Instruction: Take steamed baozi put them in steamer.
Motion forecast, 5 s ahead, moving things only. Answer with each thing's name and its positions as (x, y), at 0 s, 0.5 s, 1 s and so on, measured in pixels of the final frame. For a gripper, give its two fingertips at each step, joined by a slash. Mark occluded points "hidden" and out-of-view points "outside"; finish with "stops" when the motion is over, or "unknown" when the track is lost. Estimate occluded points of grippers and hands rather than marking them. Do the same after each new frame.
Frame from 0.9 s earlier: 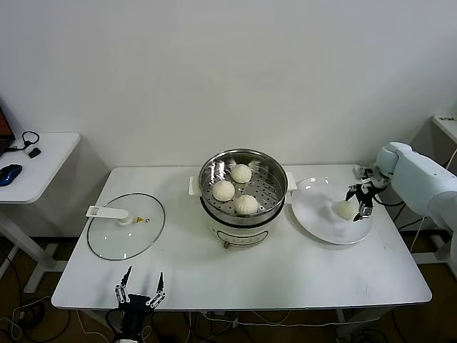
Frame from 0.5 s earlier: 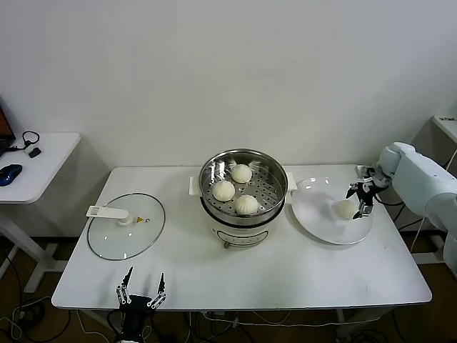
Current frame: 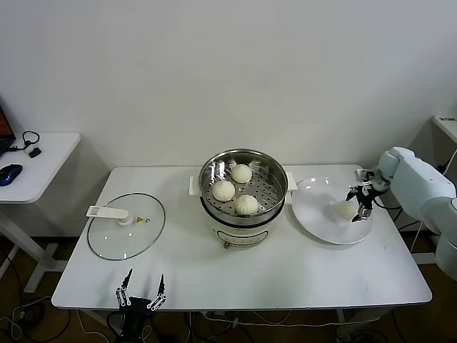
white baozi: (347, 209) (345, 198) (344, 186) (333, 177) (309, 175) (286, 172) (269, 173) (266, 181) (266, 187) stops
robot's left gripper: (133, 269)/(163, 274) (133, 268)/(164, 274) (133, 266)/(163, 271) (133, 260)/(164, 266) (136, 256)/(166, 262) (131, 258)/(162, 263) (130, 258)/(161, 263) (128, 258)/(159, 263) (128, 257)/(159, 262) stops
robot's right gripper: (348, 200)/(352, 221) (347, 201)/(351, 216) (349, 193)/(352, 208) (335, 158)/(341, 174) (308, 144)/(315, 163) (282, 152)/(286, 170) (268, 161)/(273, 177) (266, 169)/(270, 186) (265, 171)/(270, 188) (268, 163)/(274, 185) (279, 139)/(280, 162)

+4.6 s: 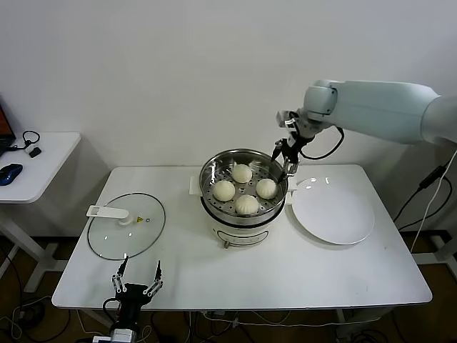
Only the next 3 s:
robot's right gripper: (270, 160)/(276, 182) (280, 133)/(279, 156) (287, 103)/(274, 127) (314, 93)/(289, 114) (314, 97)/(284, 112) (342, 160)/(312, 165) (336, 218)/(305, 222)

